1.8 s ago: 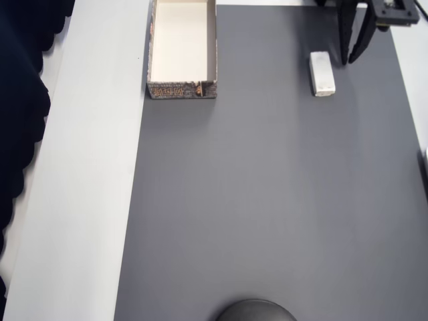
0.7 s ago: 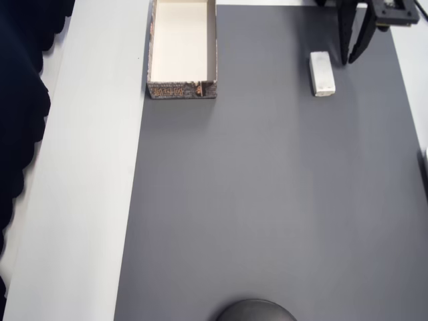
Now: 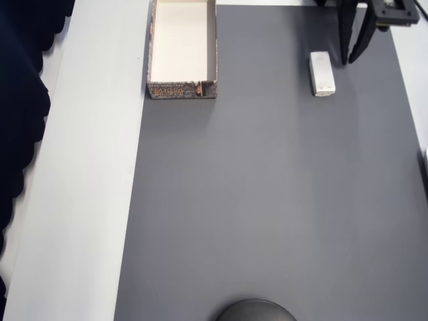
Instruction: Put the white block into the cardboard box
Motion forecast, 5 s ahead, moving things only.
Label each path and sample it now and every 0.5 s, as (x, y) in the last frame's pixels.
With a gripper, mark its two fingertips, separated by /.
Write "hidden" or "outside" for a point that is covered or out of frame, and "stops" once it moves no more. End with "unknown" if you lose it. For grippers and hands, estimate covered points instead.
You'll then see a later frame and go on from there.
black robot gripper: (344, 64)/(350, 62) (344, 64)/(350, 62) (344, 57)/(350, 55) (344, 48)/(350, 47) (333, 47)/(339, 46) (324, 49)/(330, 48) (323, 52)/(328, 51) (321, 55)/(333, 53) (319, 59)/(344, 57) (314, 67)/(347, 64) (312, 72)/(345, 68)

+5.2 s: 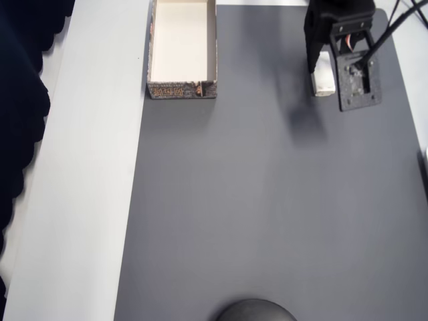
white block: (322, 74) (322, 74) (322, 74) (324, 61) (327, 46) (288, 33) (221, 17) (186, 21) (181, 23) (183, 30) (182, 41)
black robot gripper: (311, 73)/(344, 69) (311, 76)/(341, 72) (311, 79)/(337, 75) (313, 66)/(337, 64) (315, 49)/(339, 49) (276, 34)/(299, 37) (209, 19)/(232, 25) (175, 25)/(198, 31) (170, 28)/(193, 32) (171, 36)/(194, 37) (170, 47)/(194, 47)

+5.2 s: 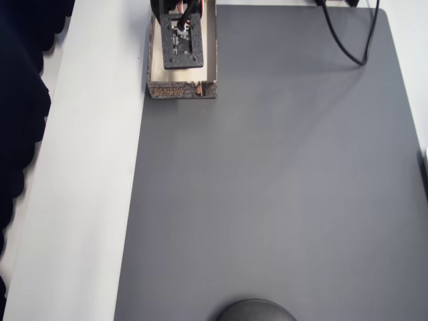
black robot gripper: (170, 51)/(193, 51) (167, 51)/(194, 51) (165, 48)/(198, 47) outside outside outside (362, 33)/(369, 31) (360, 49)/(367, 47) (357, 60)/(363, 58) (353, 62)/(360, 60) (350, 64)/(357, 62)

